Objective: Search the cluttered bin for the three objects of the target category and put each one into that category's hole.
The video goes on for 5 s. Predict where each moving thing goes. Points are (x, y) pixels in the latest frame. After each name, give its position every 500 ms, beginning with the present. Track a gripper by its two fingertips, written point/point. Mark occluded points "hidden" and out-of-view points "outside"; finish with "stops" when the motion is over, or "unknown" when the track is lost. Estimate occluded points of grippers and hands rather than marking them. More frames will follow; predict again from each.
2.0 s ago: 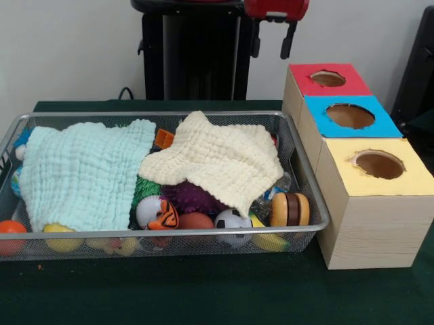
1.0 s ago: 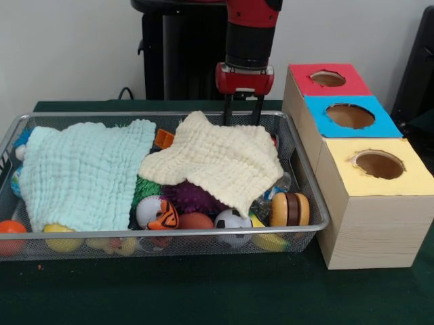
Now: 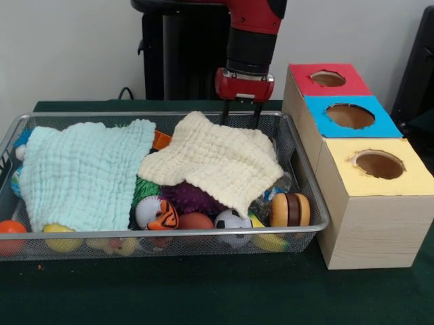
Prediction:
gripper: (246, 134)/(226, 133) (260, 134)/(240, 133) (279, 140)/(259, 138) (282, 144)/(261, 142) (287, 143)/(272, 142) (275, 138)/(275, 138) (233, 123)/(214, 121) (248, 146)/(223, 143) (276, 156)/(253, 155) (277, 175)/(257, 176) (267, 190)/(258, 190)

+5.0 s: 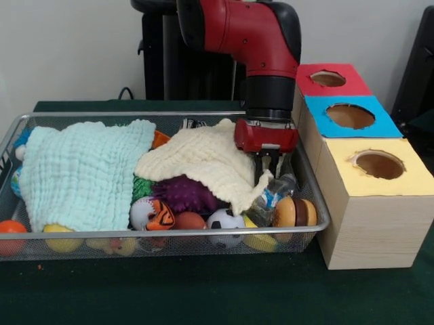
cream cloth: (208, 160) (208, 154) (146, 120) (125, 129) stops
gripper: (267, 190)/(258, 190) (241, 164)/(241, 164) (138, 94)/(138, 94) (116, 96)/(93, 91) (197, 102)/(175, 102) (271, 107)/(252, 108) (286, 140)/(267, 142) (277, 151)/(258, 152) (281, 155)/(262, 155) (275, 169)/(255, 170) (269, 185)/(249, 186)

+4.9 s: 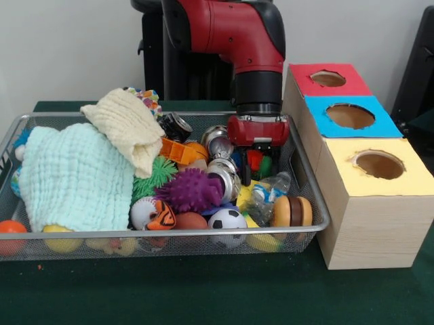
crushed clear plastic bottle: (267, 196) (268, 195) (270, 193) (274, 191) (270, 193) (266, 170) (257, 108) (267, 76) (309, 67) (339, 72) (351, 82)
crushed silver can: (222, 182) (221, 183) (223, 183) (223, 183) (223, 183) (223, 166) (213, 143) (226, 160) (246, 186) stops
gripper: (269, 183)/(249, 184) (268, 189)/(248, 189) (274, 184)/(254, 185) (285, 179)/(263, 180) (275, 194)/(266, 195) (272, 186)/(264, 186) (262, 105)/(254, 105) (267, 70)/(260, 69) (314, 60)/(309, 60) (354, 57)/(349, 57) (355, 74)/(354, 74)

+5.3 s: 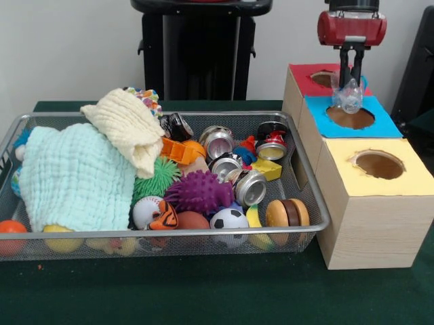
crushed clear plastic bottle: (349, 92) (345, 101) (351, 100) (352, 93) (352, 84) (353, 85) (349, 76) stops
gripper: (347, 86)/(347, 86) (344, 94)/(344, 94) (354, 104)/(331, 103) (354, 88)/(330, 89) (347, 48)/(324, 49) (353, 70)/(328, 72) (355, 51)/(334, 54) (338, 11)/(319, 12) (346, 35)/(324, 36) (332, 45)/(313, 45) (317, 62)/(299, 62)

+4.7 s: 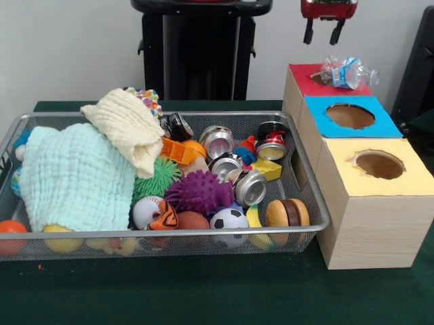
crushed clear plastic bottle: (348, 73) (348, 73) (348, 73) (348, 73) (348, 73) (350, 74) (344, 85) (340, 94) (339, 99) stops
gripper: (328, 44)/(310, 44) (313, 83)/(294, 82) (316, 90)/(298, 90) (336, 66)/(319, 67) (338, 61)/(320, 60) (347, 61)/(326, 60) (338, 74)/(315, 73) (332, 86)/(308, 84) (332, 91)/(308, 90) (336, 89)/(312, 89) (346, 46)/(322, 47)

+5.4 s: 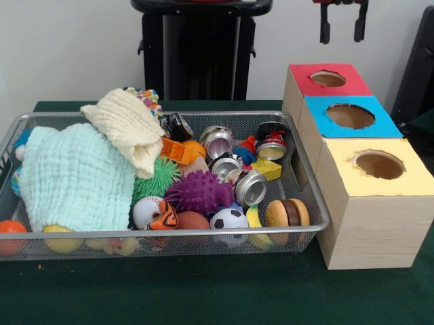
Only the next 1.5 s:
gripper: (350, 41)/(326, 43) (317, 45)/(294, 45) (203, 45)/(178, 43) (168, 68)/(143, 69)

